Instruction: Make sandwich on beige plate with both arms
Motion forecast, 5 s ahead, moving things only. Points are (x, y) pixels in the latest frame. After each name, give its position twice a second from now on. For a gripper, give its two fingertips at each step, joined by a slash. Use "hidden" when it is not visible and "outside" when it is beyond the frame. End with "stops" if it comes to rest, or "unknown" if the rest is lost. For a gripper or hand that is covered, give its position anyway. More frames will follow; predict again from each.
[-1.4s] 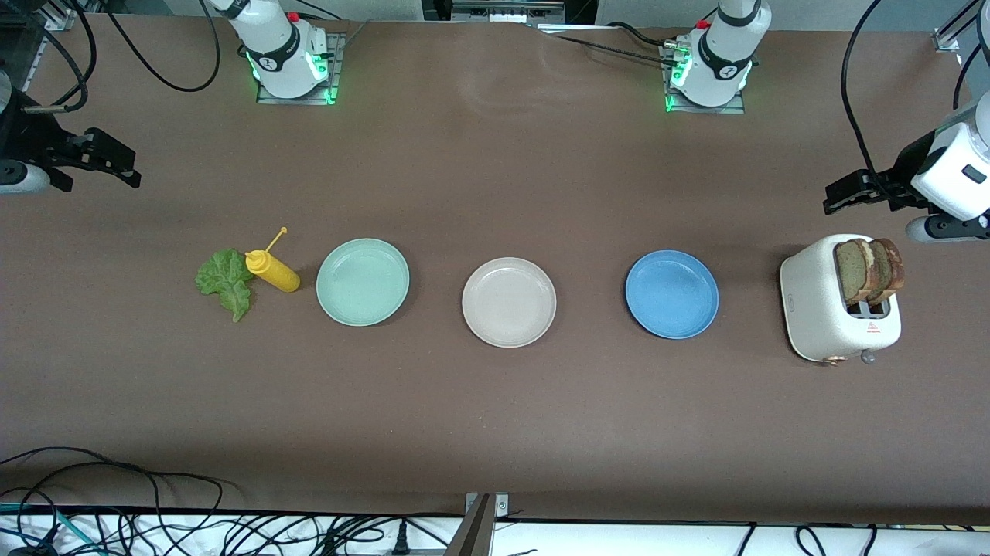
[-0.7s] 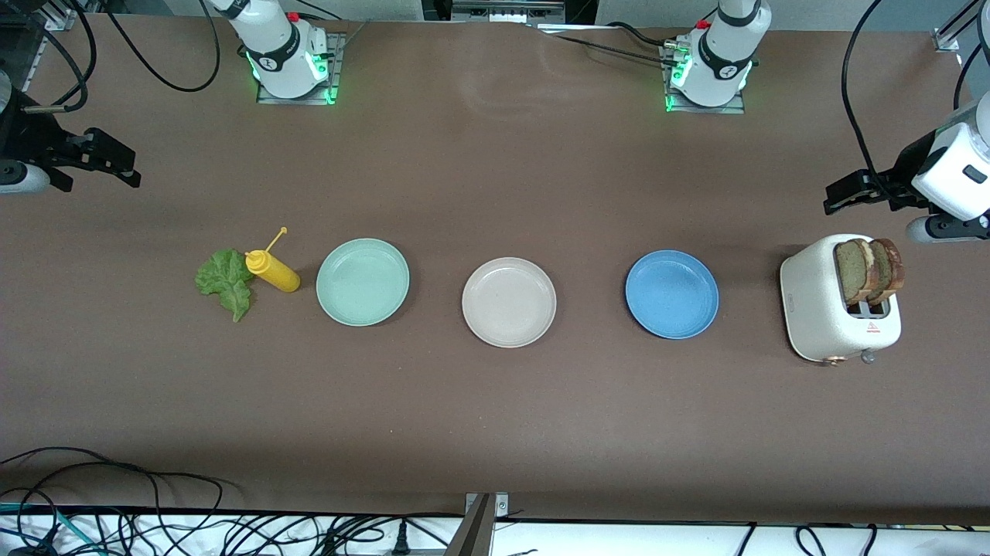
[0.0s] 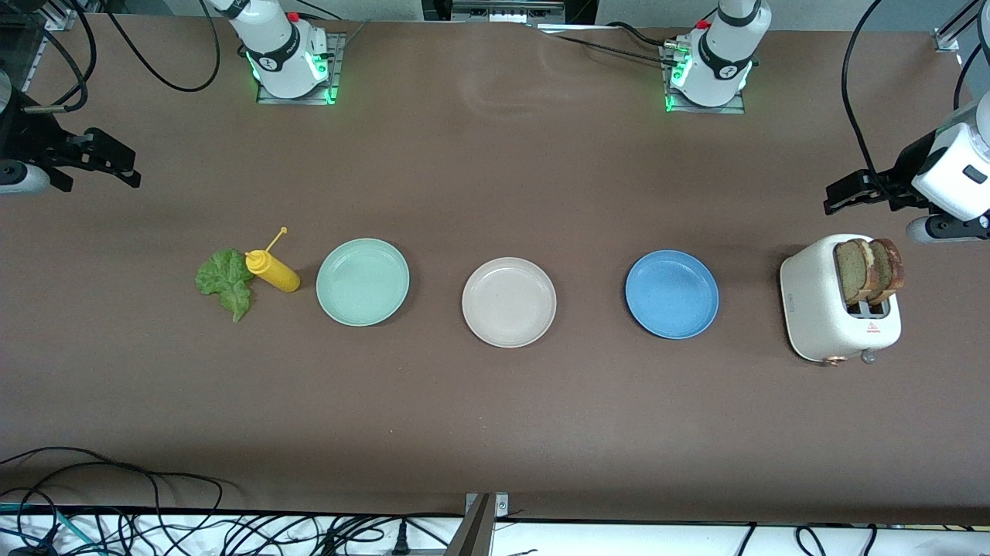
robot's left gripper: (828, 208)/(888, 204) (828, 208)/(888, 204) (828, 208)/(888, 204) (835, 213)/(896, 208) (839, 235)/(897, 229) (847, 270)/(901, 266) (841, 280)/(892, 278) (837, 280)/(887, 278) (831, 273)/(879, 271) (846, 269)/(869, 269) (865, 270)/(872, 270)

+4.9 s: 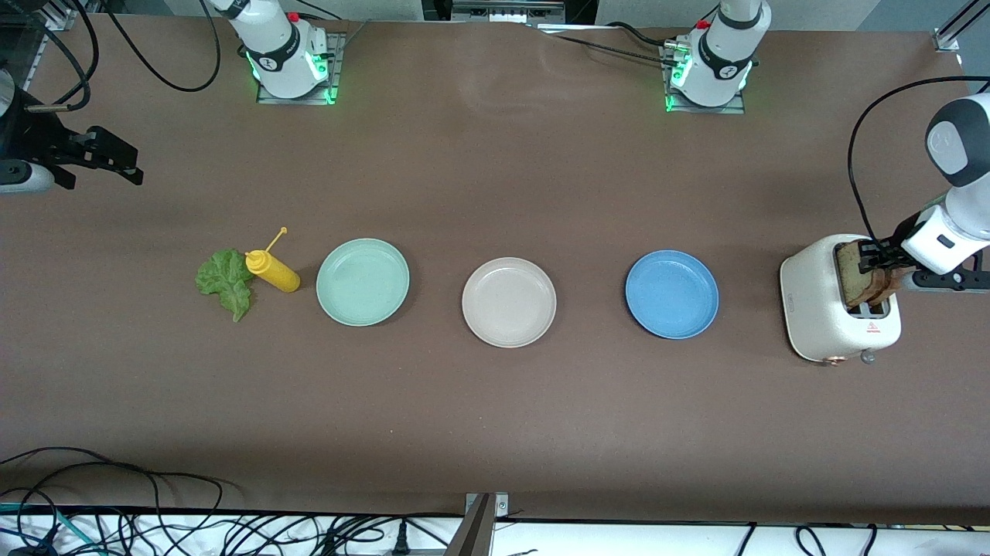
bread slice: (855, 272) (875, 264) (816, 238) (727, 245) (637, 253) (548, 261) (515, 277) (504, 285) (499, 285) (502, 288) (509, 293)
robot's left gripper: (862, 269)/(869, 269) (892, 258)/(897, 258) (836, 232)/(841, 233) (725, 231)/(728, 233) (627, 239)/(630, 241) (558, 259)/(561, 260) (524, 272)/(527, 273) (514, 278)/(517, 278) (509, 277)/(513, 277) (509, 284)/(525, 285) (513, 290)/(545, 291)
robot's right gripper: (75, 183)/(138, 179) (75, 183)/(138, 179) (75, 183)/(138, 179) (75, 183)/(138, 179) (75, 183)/(138, 179) (75, 183)/(138, 179) (75, 183)/(137, 180) (75, 183)/(137, 180) (76, 184)/(138, 182) (84, 191)/(145, 188) (94, 193)/(154, 189)

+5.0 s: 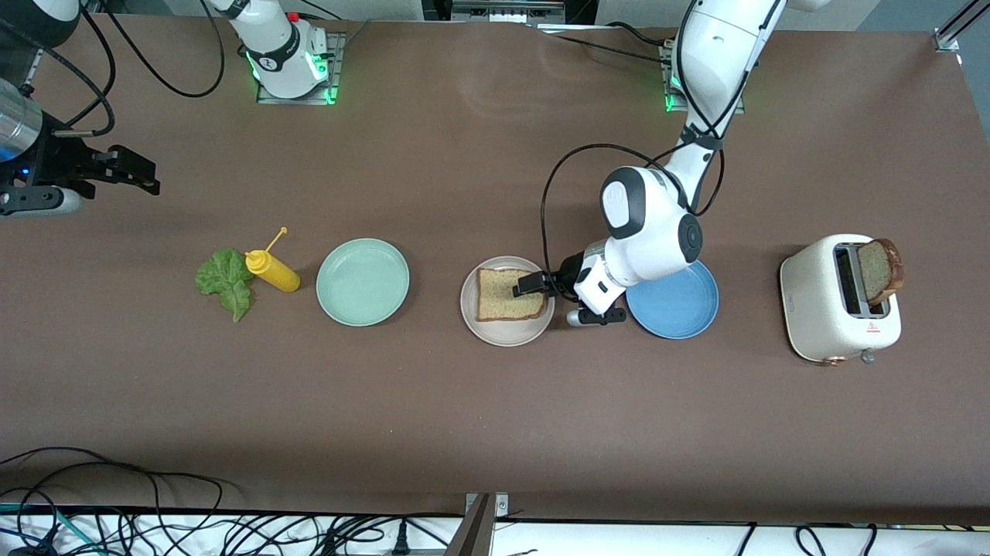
green lettuce leaf: (226, 281) (226, 281) (226, 281) (226, 281) (226, 281) (226, 281) (226, 281) (216, 281) (206, 281) (165, 278) (204, 265)
robot's left gripper: (514, 291)/(545, 291) (533, 302)/(566, 304) (576, 306)/(613, 308) (643, 287)/(685, 292) (706, 270)/(753, 273) (766, 249)/(820, 250) (799, 227)/(857, 228) (828, 203)/(888, 204) (847, 188)/(909, 190) stops
robot's right gripper: (95, 193)/(154, 189) (101, 212)/(158, 209) (99, 219)/(157, 216) (95, 228)/(152, 227) (129, 267)/(179, 268) (183, 285)/(226, 282) (201, 295)/(238, 289) (212, 296)/(225, 293) (208, 298)/(211, 297) (172, 297)/(175, 297) (213, 284)/(216, 283)

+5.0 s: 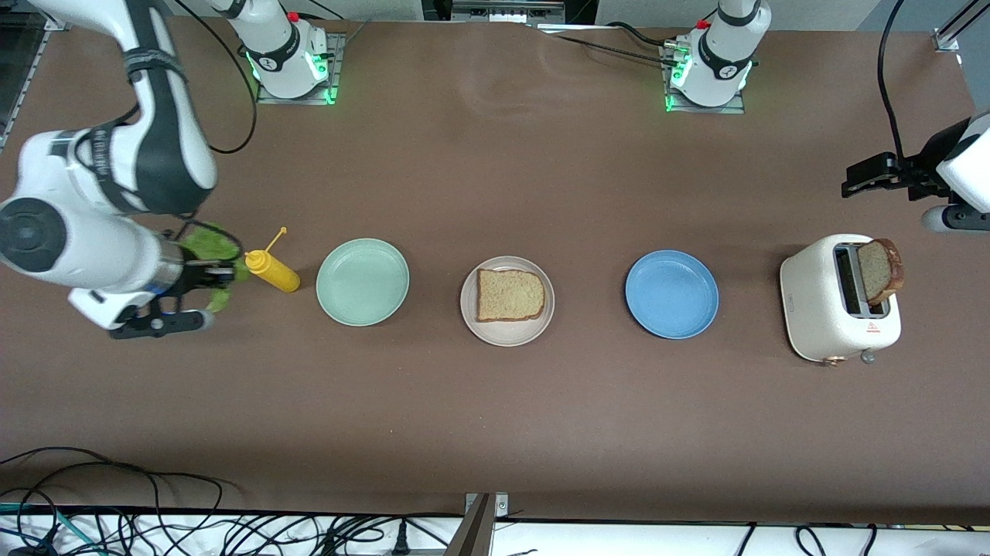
green lettuce leaf: (206, 264) (305, 272) (404, 279) (503, 287) (510, 290) (517, 293) stops
robot's right gripper: (217, 284)/(221, 283) (340, 280)/(343, 281) (437, 298)/(439, 299) (493, 301)/(495, 303) (488, 293)/(510, 309) (438, 297)/(474, 318) (336, 297)/(382, 310) (246, 273)/(300, 277) (188, 263)/(243, 259) (146, 254)/(188, 239) (157, 253)/(186, 226)

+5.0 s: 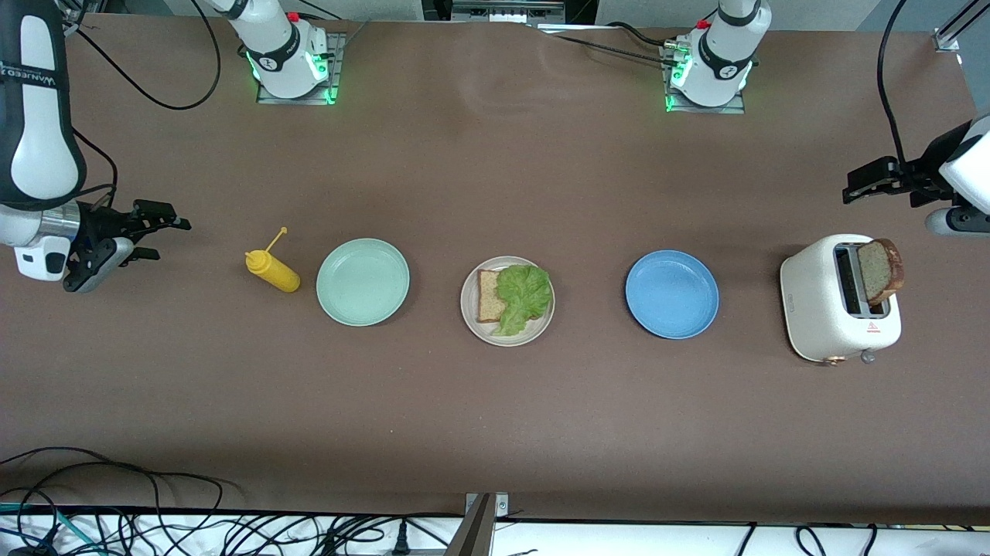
yellow mustard bottle: (272, 270) (272, 270) (272, 270) (272, 270) (272, 270) (270, 272) (266, 273) (269, 291) (308, 307) (362, 301) (375, 279)
robot's right gripper: (158, 253)/(187, 226) (173, 268)/(196, 235) (196, 287)/(211, 249) (239, 296)/(247, 255) (269, 293)/(274, 252) (284, 282)/(286, 259) (281, 280)/(282, 272) (284, 295)/(284, 292) (315, 308)/(316, 305) (355, 303)/(356, 300) (399, 291)/(401, 288)

